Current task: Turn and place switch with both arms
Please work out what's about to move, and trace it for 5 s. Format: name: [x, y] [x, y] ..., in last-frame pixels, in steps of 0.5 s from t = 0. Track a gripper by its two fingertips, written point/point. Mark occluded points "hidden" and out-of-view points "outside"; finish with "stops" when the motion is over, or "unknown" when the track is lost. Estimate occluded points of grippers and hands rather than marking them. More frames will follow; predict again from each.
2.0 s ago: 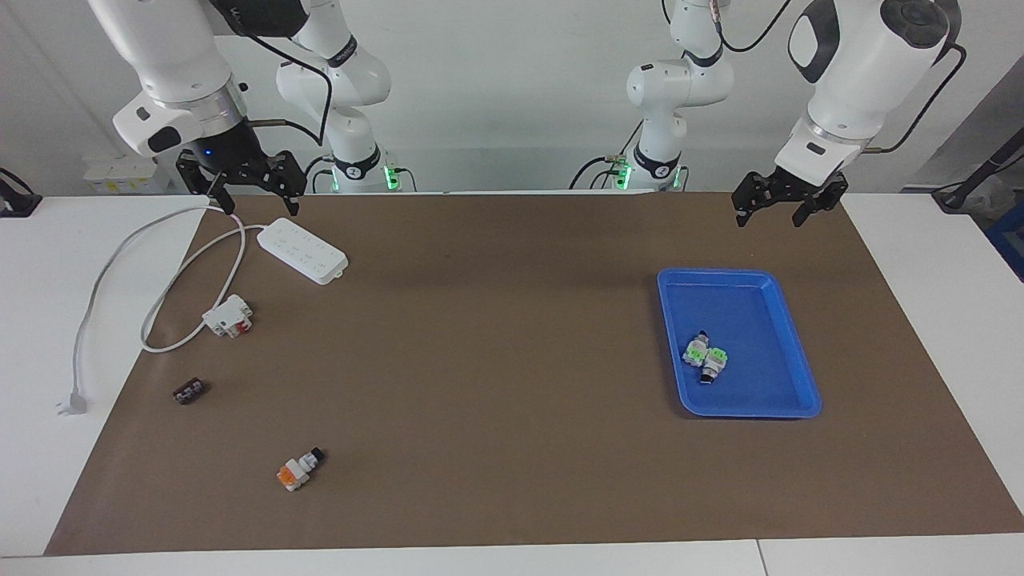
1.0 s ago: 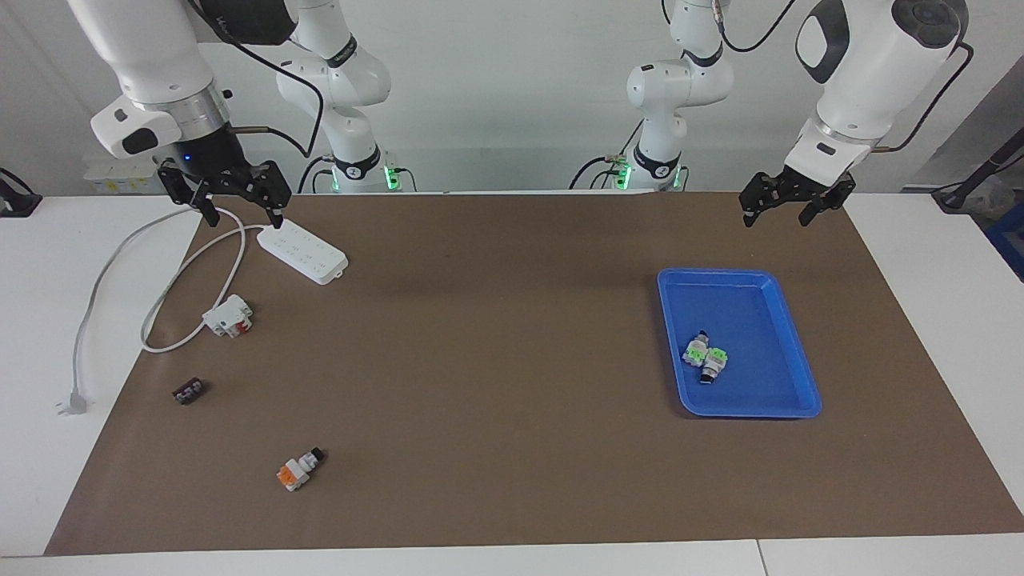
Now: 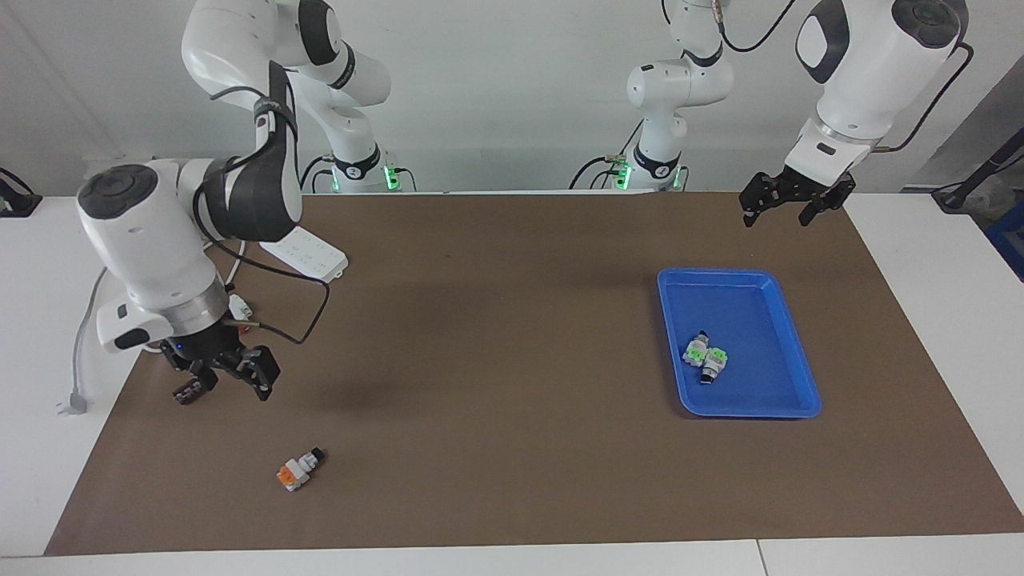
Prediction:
small white switch with orange base and black knob: [299, 469] [299, 469] [299, 469] [304, 464] [326, 428] [382, 321] [461, 267] [504, 250] [527, 240] [538, 237] [539, 238]
robot's left gripper: [750, 223]/[802, 221] [750, 223]/[802, 221] [750, 223]/[802, 221] [747, 223]/[799, 222] [748, 222]/[800, 221] [742, 222]/[794, 221] [698, 217]/[743, 223] [644, 203]/[678, 217] [591, 199]/[606, 204] [570, 200]/[578, 199] [563, 211]/[568, 209]
robot's right gripper: [214, 384]/[265, 394] [225, 455]/[270, 469] [266, 468]/[303, 489] [280, 481]/[300, 493] [305, 446]/[319, 459] [366, 337]/[378, 349] [453, 280]/[460, 295] [500, 262]/[506, 278] [517, 252]/[522, 269] [529, 247]/[535, 263] [531, 247]/[537, 263]

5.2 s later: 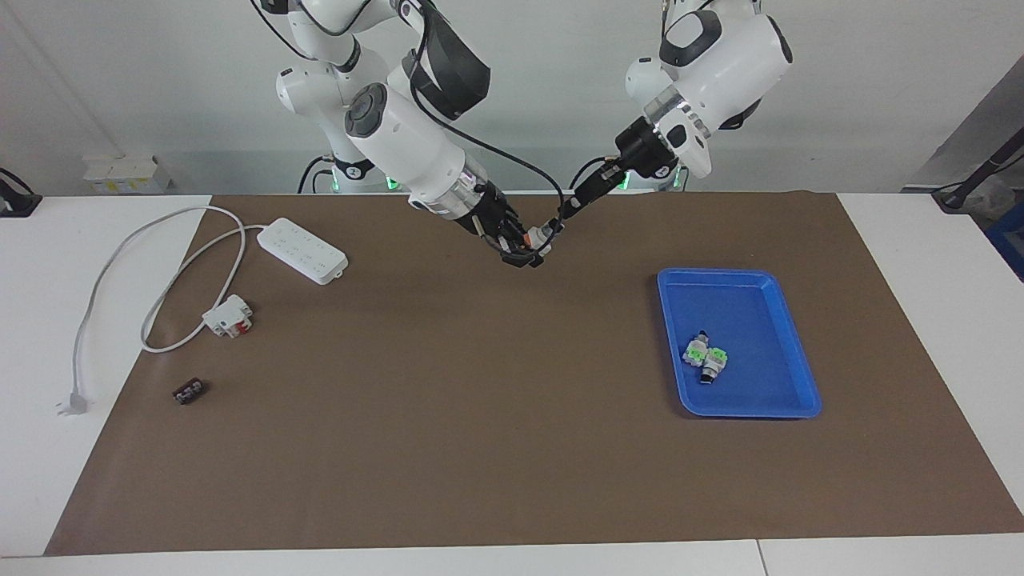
small white switch with orange base and black knob: [539, 238] [539, 238] [539, 238] [539, 238] [539, 238] [539, 240] [540, 240] [542, 239] [545, 237] [550, 242] [598, 256]
robot's left gripper: [563, 214]/[567, 212] [562, 219]/[565, 217] [554, 227]/[557, 225] [555, 228]/[557, 227] [555, 227]/[557, 227] [554, 226]/[557, 228] [554, 226]/[558, 229] [556, 225]/[560, 229] [560, 223]/[564, 227] [561, 223]/[565, 227] [599, 236]/[603, 240]
robot's right gripper: [532, 247]/[538, 264] [532, 249]/[538, 265] [532, 250]/[538, 266] [531, 250]/[537, 267] [531, 251]/[537, 267] [531, 251]/[537, 267] [531, 251]/[536, 267] [532, 250]/[538, 266] [536, 248]/[542, 264] [535, 247]/[542, 264] [496, 243]/[508, 276]

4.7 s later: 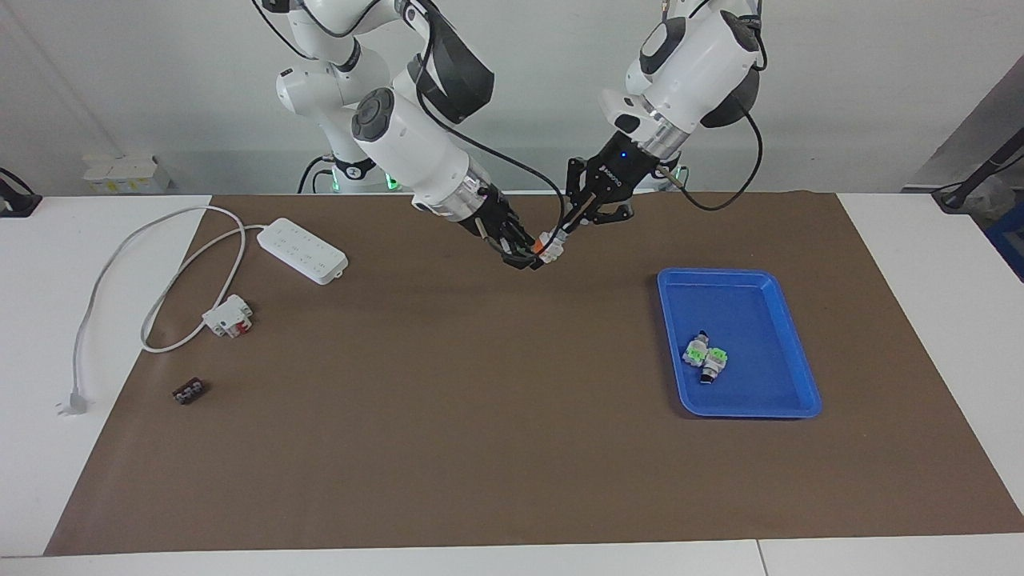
small white switch with orange base and black knob: [552, 245] [618, 261] [726, 276] [744, 293] [748, 308] [722, 317] stops
robot's left gripper: [566, 225]/[570, 229] [632, 244]/[635, 248] [737, 260]/[742, 262] [769, 280]/[773, 281] [759, 293]/[767, 294] [756, 271]/[793, 275] [782, 221]/[830, 224] [780, 186]/[834, 190] [772, 192]/[826, 196] [775, 200]/[830, 204] [775, 219]/[829, 222]
robot's right gripper: [530, 247]/[537, 266] [476, 249]/[492, 279] [385, 271]/[414, 294] [276, 259]/[324, 273] [218, 241]/[275, 250] [235, 226]/[291, 235] [246, 218]/[301, 226] stops

